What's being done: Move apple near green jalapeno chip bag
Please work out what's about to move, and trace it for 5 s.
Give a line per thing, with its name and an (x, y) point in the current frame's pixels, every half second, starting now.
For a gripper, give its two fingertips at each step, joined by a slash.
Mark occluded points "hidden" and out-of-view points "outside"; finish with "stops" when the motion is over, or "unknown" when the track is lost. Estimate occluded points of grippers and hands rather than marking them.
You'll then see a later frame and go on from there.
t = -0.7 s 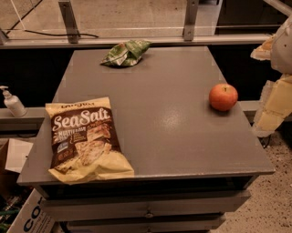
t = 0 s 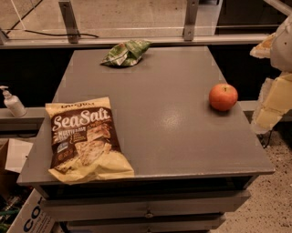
red apple: (223, 97) (223, 97) (223, 97) (223, 97) (223, 97) (222, 95) (221, 92) (207, 76) (201, 68) (201, 66) (198, 62)
robot gripper: (257, 129)/(251, 53) (241, 117)/(241, 53) (234, 111)/(237, 56) (231, 110)/(235, 63) (228, 112)/(231, 71) (222, 108)/(225, 76) (216, 103)/(219, 80) (202, 87)/(205, 63) (197, 79)/(199, 55) (196, 76)/(198, 53) (193, 72)/(196, 50)

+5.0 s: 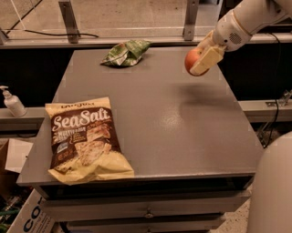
red apple: (198, 62) (185, 58) (175, 55) (167, 53) (158, 52) (153, 56) (150, 58) (147, 59) (146, 59) stops
robot gripper: (193, 72)/(196, 50) (180, 67)/(183, 47) (170, 63)/(174, 44) (161, 61)/(165, 42) (152, 61)/(156, 42) (147, 64)/(152, 46) (144, 65)/(148, 48) (141, 65)/(146, 49) (139, 66)/(144, 49) (138, 66)/(143, 50) (137, 70)/(143, 47)

